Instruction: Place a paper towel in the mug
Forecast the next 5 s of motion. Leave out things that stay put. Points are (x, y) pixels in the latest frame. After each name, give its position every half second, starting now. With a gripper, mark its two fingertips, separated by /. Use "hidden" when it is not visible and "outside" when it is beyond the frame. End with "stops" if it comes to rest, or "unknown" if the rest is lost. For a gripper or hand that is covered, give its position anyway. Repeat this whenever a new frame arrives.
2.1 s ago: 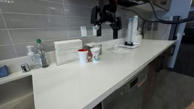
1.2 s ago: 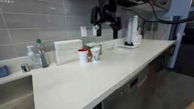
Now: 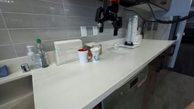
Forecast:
gripper: (115, 36)/(102, 33) (125, 35)/(115, 33) (126, 37)/(117, 37) (126, 42)/(117, 44) (125, 43)/(117, 44) (126, 43)/(117, 45) (125, 48)/(116, 49) (124, 51)/(116, 52) (123, 54)/(115, 55) (122, 55)/(115, 56) (121, 55)/(115, 55)

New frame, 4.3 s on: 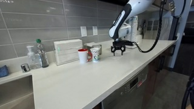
white paper towel: (116, 57) (116, 57) (116, 57) (117, 57) (117, 57) (117, 56) (117, 56) (117, 54) (116, 51) (110, 46) (105, 43)
gripper: (122, 55)/(115, 55) (121, 55)/(115, 55) (120, 55)/(116, 55) (119, 55)/(116, 55) (118, 55)/(116, 55) (117, 55)/(116, 55) (117, 55)/(117, 55) (117, 52)/(117, 52) (116, 48)/(116, 48) (111, 45)/(111, 45) (102, 37)/(102, 37)

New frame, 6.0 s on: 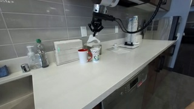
white paper towel: (93, 39) (87, 43) (84, 47) (84, 50) stops
gripper: (94, 36)/(94, 36) (87, 40)/(87, 40) (85, 44)/(85, 44) (84, 47)/(84, 47) (83, 50)/(83, 50) (83, 51)/(83, 51) (83, 52)/(83, 52) (85, 51)/(82, 51) (83, 51)/(83, 51) (83, 53)/(83, 53) (82, 52)/(82, 52)

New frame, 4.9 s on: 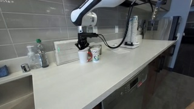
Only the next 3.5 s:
gripper: (83, 54)/(83, 54) (82, 49)/(81, 49) (83, 43)/(83, 43) (85, 41)/(85, 41) (95, 35)/(95, 35) (111, 25)/(107, 24) (128, 17)/(118, 16) (131, 16)/(121, 16)

